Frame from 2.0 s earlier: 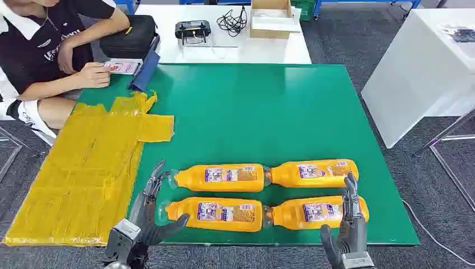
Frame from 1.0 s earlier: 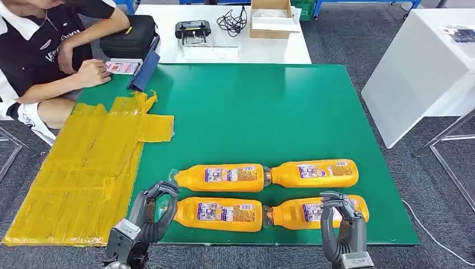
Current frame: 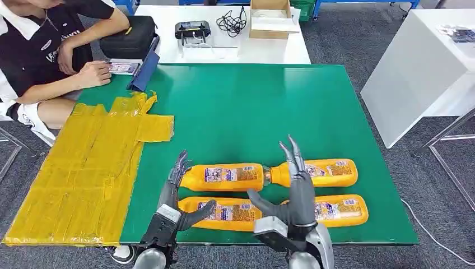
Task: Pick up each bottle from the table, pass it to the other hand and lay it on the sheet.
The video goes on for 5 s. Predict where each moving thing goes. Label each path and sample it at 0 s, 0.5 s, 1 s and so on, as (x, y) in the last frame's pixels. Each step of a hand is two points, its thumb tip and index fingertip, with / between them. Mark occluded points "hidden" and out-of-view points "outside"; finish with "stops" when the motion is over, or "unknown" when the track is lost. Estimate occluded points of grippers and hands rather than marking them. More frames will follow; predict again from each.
orange detergent bottle: (219, 178) (219, 178) (219, 178) (219, 177) (220, 177) (223, 176) (226, 171) (232, 157) (248, 143) (264, 129) (241, 134)
left robot hand: (215, 202)/(186, 152) (210, 193)/(181, 143) (206, 181)/(177, 132) (209, 177)/(180, 128) (213, 178)/(186, 129) (216, 177)/(189, 128) (220, 177)/(194, 128) (222, 181)/(198, 130) (222, 184)/(199, 131) (223, 188)/(201, 132) (220, 186)/(205, 132)
right robot hand: (249, 192)/(281, 143) (242, 180)/(249, 137) (239, 181)/(231, 143) (229, 186)/(217, 154) (229, 186)/(217, 154) (235, 186)/(229, 152) (244, 184)/(239, 150) (254, 174)/(251, 142) (261, 169)/(267, 139) (269, 165)/(284, 136) (252, 172)/(268, 138)

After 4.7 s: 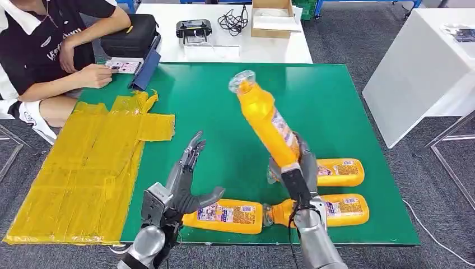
orange detergent bottle: (270, 123) (222, 140) (181, 152) (164, 141) (121, 148) (98, 159) (112, 157) (121, 160) stops
orange detergent bottle: (215, 215) (214, 215) (214, 215) (213, 215) (213, 214) (214, 213) (215, 209) (213, 201) (227, 182) (241, 162) (248, 150)
left robot hand: (223, 189)/(202, 132) (219, 183)/(206, 132) (207, 175)/(203, 130) (169, 160)/(167, 121) (128, 162)/(122, 131) (108, 170)/(100, 144) (129, 169)/(118, 139) (156, 175)/(136, 132) (158, 173)/(134, 125) (161, 172)/(133, 119) (175, 177)/(155, 122)
right robot hand: (272, 163)/(291, 135) (239, 178)/(253, 141) (214, 192)/(222, 147) (216, 205)/(221, 156) (214, 222)/(209, 174) (219, 231)/(206, 186) (225, 226)/(212, 183) (232, 218)/(222, 178) (243, 203)/(241, 165) (254, 189)/(260, 152) (258, 180)/(270, 144)

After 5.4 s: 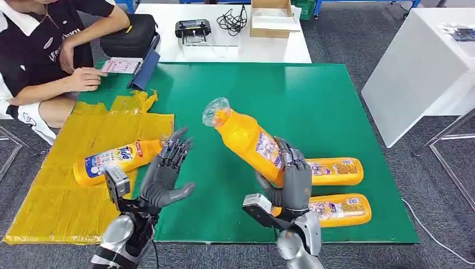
orange detergent bottle: (119, 160) (119, 146) (121, 86) (128, 76) stops
orange detergent bottle: (251, 145) (199, 163) (187, 164) (183, 153) (169, 153) (156, 152) (148, 153) stops
orange detergent bottle: (318, 172) (318, 172) (318, 172) (318, 172) (318, 172) (318, 172) (318, 172) (318, 171) (320, 168) (313, 157) (293, 151)
left robot hand: (193, 185)/(186, 129) (203, 185)/(201, 129) (200, 177)/(200, 135) (200, 164)/(190, 133) (190, 163)/(181, 132) (179, 162)/(172, 131) (176, 162)/(170, 130) (184, 161)/(176, 128) (202, 165)/(188, 113) (214, 175)/(200, 116) (222, 183)/(209, 122)
right robot hand: (258, 175)/(275, 139) (217, 192)/(221, 151) (208, 194)/(210, 152) (213, 194)/(224, 148) (245, 186)/(259, 140) (277, 178)/(294, 133) (300, 175)/(318, 133) (307, 178)/(327, 145) (324, 184)/(336, 152) (325, 175)/(334, 144) (308, 171)/(316, 140)
human hand on the left: (95, 69)/(107, 74) (100, 133)/(101, 154) (107, 86)/(126, 108) (126, 89)/(144, 103) (116, 78)/(129, 88) (106, 66)/(115, 74) (101, 60)/(107, 66) stops

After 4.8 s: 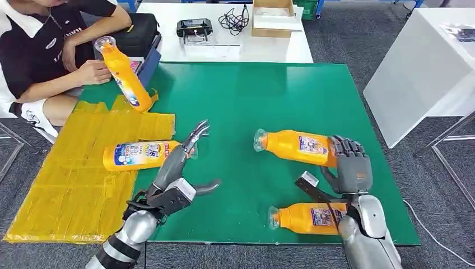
orange detergent bottle: (149, 155) (149, 155) (148, 155) (148, 155) (148, 155) (148, 155) (148, 155) (148, 154) (123, 139) (58, 106) (96, 77)
orange detergent bottle: (307, 149) (272, 155) (237, 161) (207, 165) (204, 160) (201, 156) (164, 149) (134, 159) (130, 183) (134, 192) (145, 165)
left robot hand: (220, 182)/(207, 121) (223, 185)/(211, 122) (226, 188)/(216, 123) (228, 189)/(217, 124) (225, 183)/(209, 130) (222, 177)/(202, 136) (181, 167)/(171, 132) (147, 173)/(146, 141) (143, 194)/(143, 165) (146, 199)/(145, 173) (158, 176)/(156, 147)
right robot hand: (322, 168)/(331, 137) (287, 176)/(294, 144) (251, 185)/(257, 150) (221, 192)/(225, 154) (212, 197)/(222, 154) (204, 201)/(219, 155) (234, 207)/(248, 159) (263, 211)/(279, 163) (274, 211)/(294, 163) (278, 210)/(296, 163) (270, 208)/(282, 161)
human hand on the left: (102, 62)/(111, 67) (102, 62)/(111, 67) (102, 62)/(111, 68) (102, 62)/(110, 68) (102, 62)/(110, 68) (102, 62)/(109, 68) (94, 77)/(104, 85) (102, 109)/(108, 120) (106, 122)/(111, 138) (68, 80)/(88, 101) (90, 86)/(109, 101)

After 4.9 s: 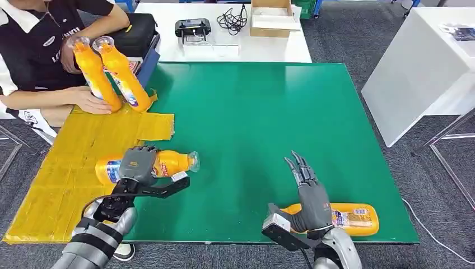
orange detergent bottle: (146, 166) (140, 158) (137, 149) (139, 146) stops
orange detergent bottle: (326, 219) (325, 219) (325, 219) (325, 219) (325, 219) (326, 218) (328, 215) (330, 203) (329, 177) (328, 161) (289, 153)
left robot hand: (158, 178)/(157, 149) (155, 167)/(152, 139) (155, 159)/(148, 130) (159, 157)/(145, 128) (164, 158)/(147, 129) (168, 162)/(153, 127) (172, 167)/(152, 123) (179, 169)/(158, 123) (189, 175)/(169, 126) (208, 186)/(197, 130) (224, 193)/(215, 134)
right robot hand: (270, 206)/(285, 158) (270, 216)/(272, 172) (271, 221)/(267, 178) (275, 221)/(273, 174) (285, 227)/(282, 180) (300, 235)/(297, 188) (315, 236)/(314, 190) (331, 222)/(333, 183) (330, 199)/(340, 162) (318, 180)/(345, 152) (279, 173)/(308, 146)
human hand on the left: (91, 88)/(110, 105) (89, 75)/(105, 85) (88, 68)/(103, 73) stops

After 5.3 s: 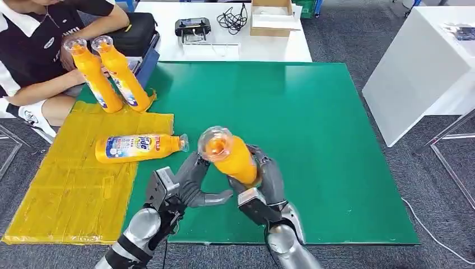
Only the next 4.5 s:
orange detergent bottle: (141, 147) (141, 147) (141, 147) (141, 147) (140, 147) (138, 141) (140, 142) (144, 138) stops
orange detergent bottle: (232, 157) (216, 165) (209, 157) (179, 132) (134, 143) (120, 149) (121, 158) (133, 162) stops
left robot hand: (231, 193)/(217, 135) (234, 186)/(220, 127) (225, 178)/(214, 137) (191, 148)/(185, 115) (163, 152)/(160, 126) (147, 160)/(146, 134) (145, 165)/(144, 138) (164, 171)/(159, 141) (171, 171)/(161, 136) (177, 166)/(148, 114)
right robot hand: (230, 181)/(246, 146) (221, 191)/(230, 154) (224, 194)/(234, 150) (249, 190)/(276, 142) (287, 187)/(327, 141) (296, 184)/(338, 142) (295, 181)/(336, 140) (294, 182)/(334, 141) (294, 186)/(334, 145) (298, 195)/(341, 155)
human hand on the left: (88, 70)/(107, 73) (88, 70)/(107, 73) (88, 70)/(107, 73) (87, 70)/(107, 73) (87, 70)/(105, 73) (91, 100)/(96, 114) (79, 96)/(85, 106) (69, 97)/(75, 108) (96, 112)/(96, 127) (130, 127)/(123, 152)

